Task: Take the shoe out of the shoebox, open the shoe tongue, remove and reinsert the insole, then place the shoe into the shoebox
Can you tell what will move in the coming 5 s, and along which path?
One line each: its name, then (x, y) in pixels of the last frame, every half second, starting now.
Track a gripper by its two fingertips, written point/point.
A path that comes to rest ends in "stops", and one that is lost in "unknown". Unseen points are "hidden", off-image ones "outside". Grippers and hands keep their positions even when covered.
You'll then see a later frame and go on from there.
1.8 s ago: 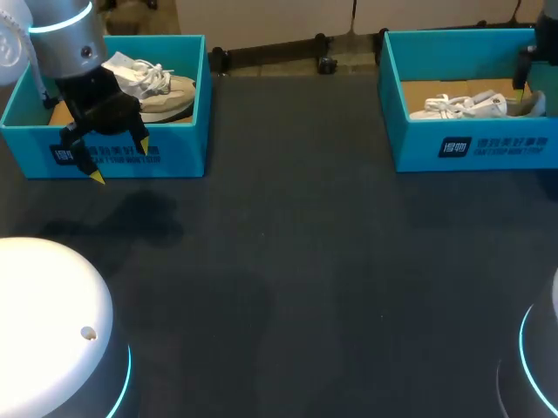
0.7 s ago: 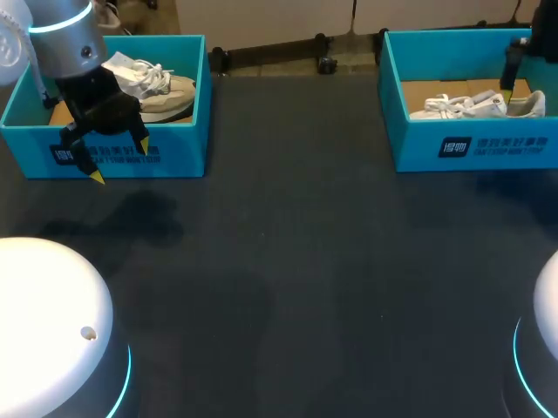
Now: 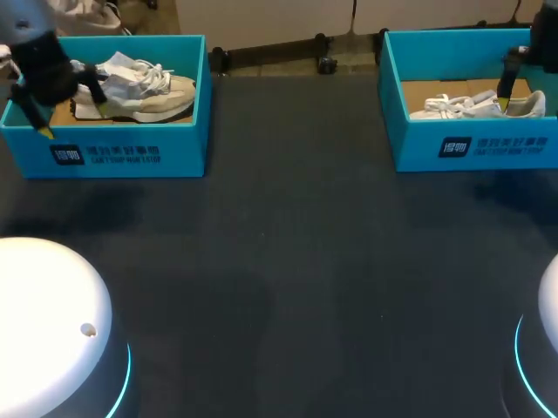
robot's left gripper: (98, 115)/(53, 134) (60, 86)/(16, 98) (63, 76)/(20, 83) (60, 71)/(17, 68) (69, 63)/(30, 60) (82, 69)/(44, 65) (88, 81)/(51, 78) (91, 87)/(56, 83) (90, 91)/(58, 88) (86, 94)/(61, 92) (77, 92)/(70, 91)

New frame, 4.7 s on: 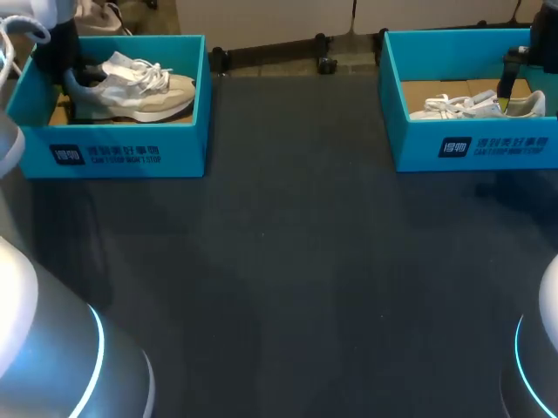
white and beige sneaker: (129, 91) (126, 82) (117, 60) (107, 33) (110, 24) (130, 49) (141, 86) (159, 123) (209, 187) (263, 239) (294, 278)
robot's left gripper: (82, 94)/(67, 93) (74, 87)/(67, 87) (63, 66)/(55, 65) (46, 36)/(37, 35) (38, 20)/(29, 19) (61, 53)/(51, 52) (59, 88)/(48, 86) (71, 121)/(61, 119) (123, 178)/(112, 176) (175, 229)/(165, 227) (208, 266)/(198, 264)

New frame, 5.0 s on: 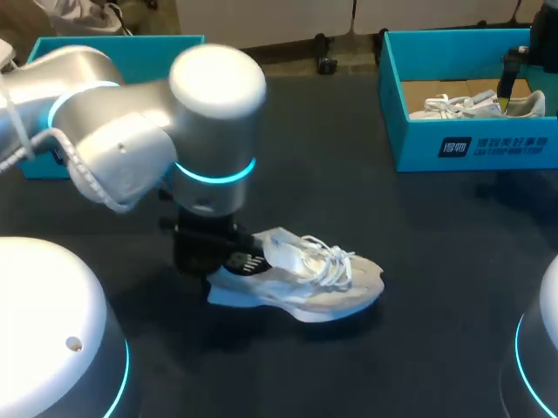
white and beige sneaker: (294, 278) (305, 287) (317, 295) (320, 294) stops
robot's left gripper: (208, 266)/(198, 264) (228, 280)/(219, 279) (236, 286)/(227, 285) (239, 286)/(230, 285) (249, 290)/(232, 288) (271, 272)/(220, 274) (242, 239)/(189, 261) (211, 236)/(160, 265) (175, 218)/(139, 261) (177, 237)/(154, 281) (185, 250)/(164, 294)
robot's right gripper: (505, 112)/(555, 119) (505, 112)/(555, 118) (505, 112)/(555, 118) (505, 112)/(555, 118) (505, 112)/(555, 118) (505, 112)/(555, 118) (505, 112)/(555, 118) (505, 112)/(555, 118) (507, 92)/(556, 104) (491, 114)/(544, 128) (471, 135)/(523, 152)

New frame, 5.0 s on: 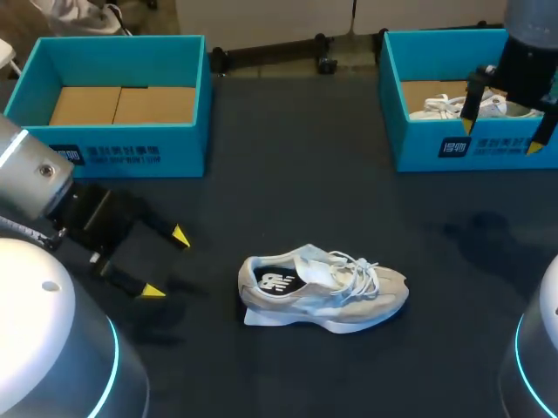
robot's left gripper: (185, 250)/(164, 294) (191, 260)/(173, 305) (192, 260)/(173, 305) (189, 259)/(172, 303) (199, 265)/(188, 308) (206, 270)/(199, 311) (206, 269)/(200, 310) (212, 269)/(207, 309) (223, 273)/(218, 312) (237, 272)/(233, 310) (247, 275)/(245, 313)
robot's right gripper: (471, 135)/(523, 152) (444, 157)/(498, 169) stops

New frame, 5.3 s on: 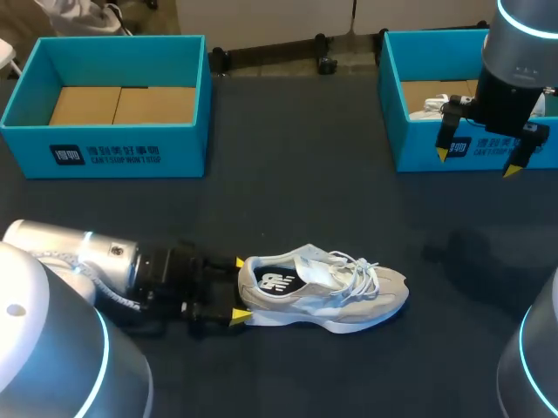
robot's left gripper: (252, 275)/(251, 313) (258, 275)/(255, 313) (265, 275)/(261, 313) (270, 274)/(268, 313) (277, 277)/(275, 315) stops
robot's right gripper: (446, 160)/(501, 172) (446, 160)/(501, 172) (446, 160)/(501, 172) (446, 160)/(501, 172) (446, 160)/(501, 172) (446, 160)/(501, 172) (446, 160)/(501, 172) (424, 168)/(479, 181) (374, 202)/(428, 219) (372, 205)/(426, 224) (339, 234)/(393, 250)

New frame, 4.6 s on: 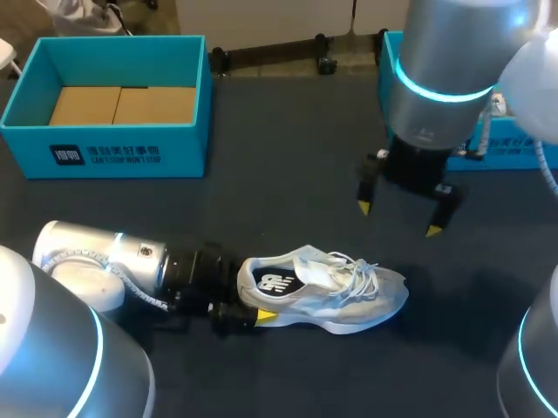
robot's right gripper: (371, 213)/(424, 231) (332, 241)/(386, 256) (302, 256)/(356, 264) (282, 250)/(335, 255) (279, 260)/(331, 263) (274, 269)/(326, 271) (286, 273)/(336, 271) (292, 276)/(341, 270) (305, 277)/(346, 268) (315, 275)/(348, 264) (319, 271)/(343, 263)

